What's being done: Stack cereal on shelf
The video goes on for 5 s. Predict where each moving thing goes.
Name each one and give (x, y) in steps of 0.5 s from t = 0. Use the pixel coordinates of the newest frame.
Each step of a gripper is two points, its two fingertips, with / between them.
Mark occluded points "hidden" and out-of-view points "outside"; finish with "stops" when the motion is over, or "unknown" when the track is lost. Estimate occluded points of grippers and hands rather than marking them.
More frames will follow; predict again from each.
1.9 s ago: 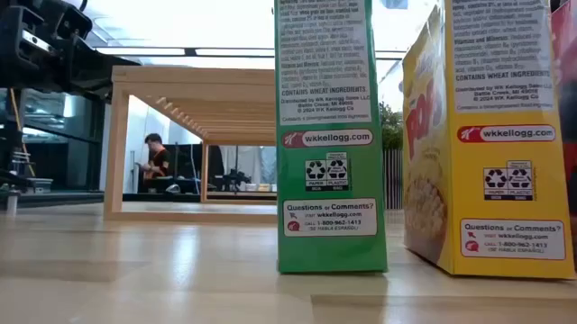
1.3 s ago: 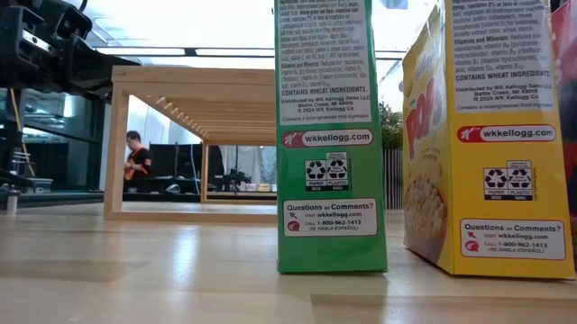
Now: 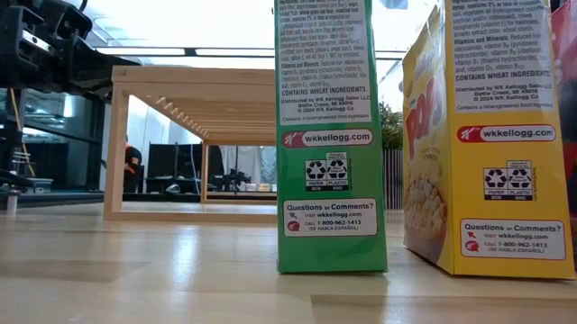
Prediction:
robot's left gripper: (142, 69)/(142, 69) (142, 69)/(142, 69) (142, 69)/(142, 69) (142, 69)/(142, 69) (142, 69)/(142, 69) outside outside outside outside (359, 4)/(285, 18) outside

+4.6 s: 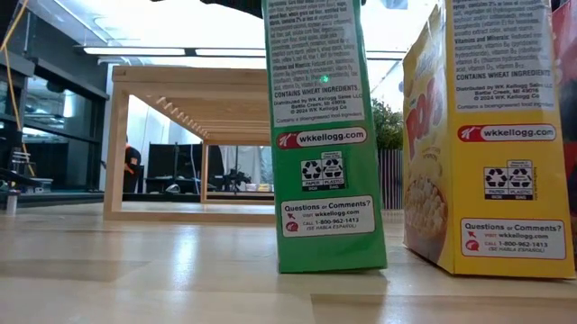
green cereal box: (322, 121) (325, 122) (328, 122) (329, 122) (329, 122) (329, 122) (329, 122) (330, 126) (331, 136) (335, 134) hidden
robot's left gripper: (358, 6)/(284, 20) outside outside outside (328, 5)/(246, 3) (341, 13)/(260, 29) (359, 8)/(273, 32) (367, 55)/(285, 76) (358, 118)/(277, 133) (335, 85)/(289, 88) outside

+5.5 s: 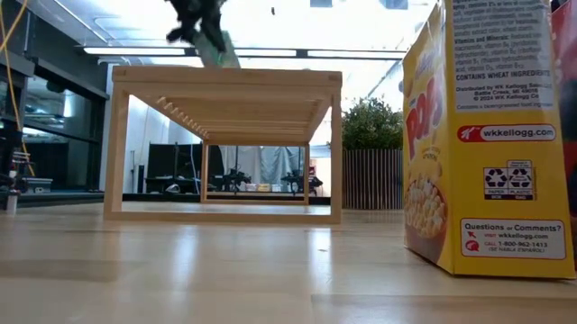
robot's left gripper: (214, 59)/(223, 52) (203, 86)/(216, 81) (211, 92)/(225, 89) (203, 94)/(216, 92) (203, 94)/(217, 93) (203, 93)/(221, 92) (206, 93)/(224, 91) (200, 79)/(218, 75) (185, 54)/(198, 52) (189, 84)/(189, 84) (196, 96)/(196, 96)

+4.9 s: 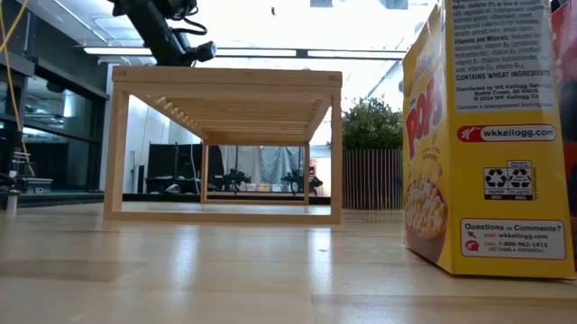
robot's left gripper: (195, 96)/(195, 96) (202, 96)/(202, 96) (198, 86)/(198, 86) outside outside outside outside outside outside outside outside
robot's right gripper: (451, 80)/(451, 80) (451, 80)/(451, 80) (451, 80)/(451, 80) (451, 80)/(451, 80) (454, 29)/(454, 29) outside outside outside outside outside outside

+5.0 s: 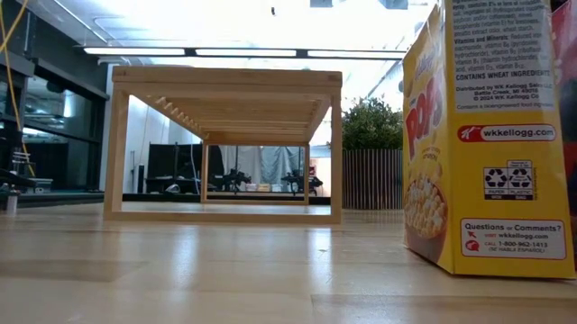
green cereal box: hidden hidden hidden (280, 0) (285, 39) (296, 64) (309, 61) (322, 59) (315, 65) (301, 70) (291, 71)
robot's right gripper: outside outside outside outside (289, 34)/(300, 45) (286, 66)/(296, 76) (303, 26)/(310, 39) (321, 52)/(329, 62) (313, 58)/(321, 67) (302, 60)/(312, 73) (288, 52)/(300, 67)

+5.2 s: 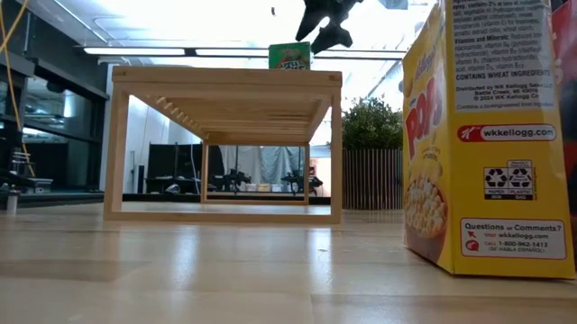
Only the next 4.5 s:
green cereal box: (289, 71) (290, 72) (290, 72) (290, 72) (290, 72) (289, 69) (284, 54) (276, 46) (259, 59) hidden
robot's right gripper: (296, 46)/(306, 61) (332, 32)/(337, 50) (311, 48)/(315, 65) (308, 66)/(316, 80) (297, 69)/(307, 86) (284, 73)/(294, 90) (286, 76)/(292, 86) (271, 27)/(280, 36) (247, 67)/(259, 71) (245, 98)/(258, 103)

